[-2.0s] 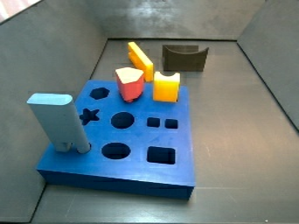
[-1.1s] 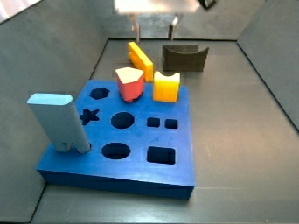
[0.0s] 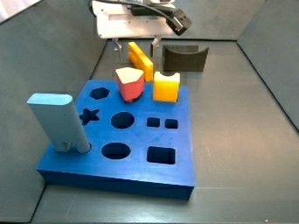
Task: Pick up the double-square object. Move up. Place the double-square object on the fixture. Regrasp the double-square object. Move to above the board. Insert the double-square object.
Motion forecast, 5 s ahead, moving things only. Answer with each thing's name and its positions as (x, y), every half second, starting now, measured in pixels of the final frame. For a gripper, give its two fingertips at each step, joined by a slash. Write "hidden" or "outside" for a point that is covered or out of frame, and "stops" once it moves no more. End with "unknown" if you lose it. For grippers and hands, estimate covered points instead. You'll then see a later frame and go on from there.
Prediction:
orange double-square peg: (140, 61) (140, 61) (140, 61) (140, 61) (141, 58) (140, 46) (141, 28) (145, 13) (156, 8) (167, 3) (179, 1)
gripper: (151, 58)/(125, 61) (151, 67)/(125, 70) (145, 69)/(133, 70) (147, 68)/(135, 69) (146, 67)/(135, 68) (146, 52)/(134, 53) (147, 37)/(134, 38) (147, 15)/(132, 17) (156, 6)/(142, 7) (172, 7)/(158, 7) (186, 7)/(172, 8)

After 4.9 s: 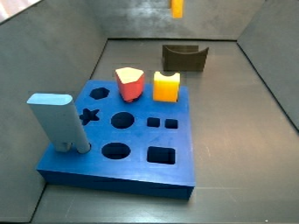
orange double-square peg: (177, 1) (191, 0) (192, 0) (189, 1) (188, 13) (188, 29) (189, 39) stops
gripper: (183, 7)/(169, 8) (197, 6)/(182, 8) (198, 6)/(183, 7) (198, 6)/(183, 7) (197, 15)/(182, 15) (194, 42)/(181, 42) (194, 50)/(182, 49) (203, 48)/(175, 47) (208, 25)/(178, 25) (215, 6)/(182, 4) outside

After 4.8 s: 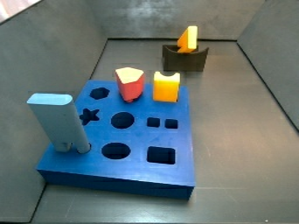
orange double-square peg: (188, 41) (188, 41) (188, 41) (188, 41) (188, 41) (188, 41) (188, 41) (188, 41) (188, 33) (188, 24) (188, 15)
gripper: outside outside outside outside outside outside outside (212, 7)/(179, 8) (207, 32)/(177, 33) (196, 46)/(183, 46) (198, 21)/(184, 20)

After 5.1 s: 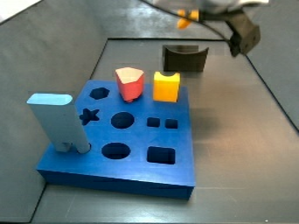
orange double-square peg: (188, 13) hidden hidden hidden hidden (149, 0) (139, 4) (135, 7) (136, 20) (137, 34) (136, 47)
gripper: (198, 14)/(184, 14) outside outside outside outside outside outside outside outside outside (143, 28)/(126, 19)

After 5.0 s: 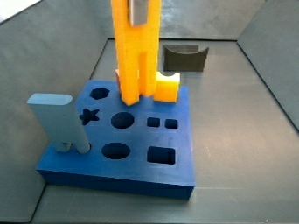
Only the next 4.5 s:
orange double-square peg: (136, 47) (138, 64) (162, 57) (165, 65) (161, 82) (165, 81) (169, 80) (166, 79) (166, 83) (167, 92)
light blue square-circle peg: (62, 124) (62, 124) (62, 124) (62, 124) (62, 124) (64, 124) (66, 123) (67, 123) (68, 121) (68, 121)
gripper: (143, 28)/(126, 19) (137, 54)/(130, 42) (158, 45)/(154, 35) (160, 54)/(160, 43) (156, 72)/(157, 60) (164, 76)/(166, 63) (169, 69)/(170, 58) (157, 66)/(156, 55) (164, 72)/(164, 60) (162, 78)/(162, 66)

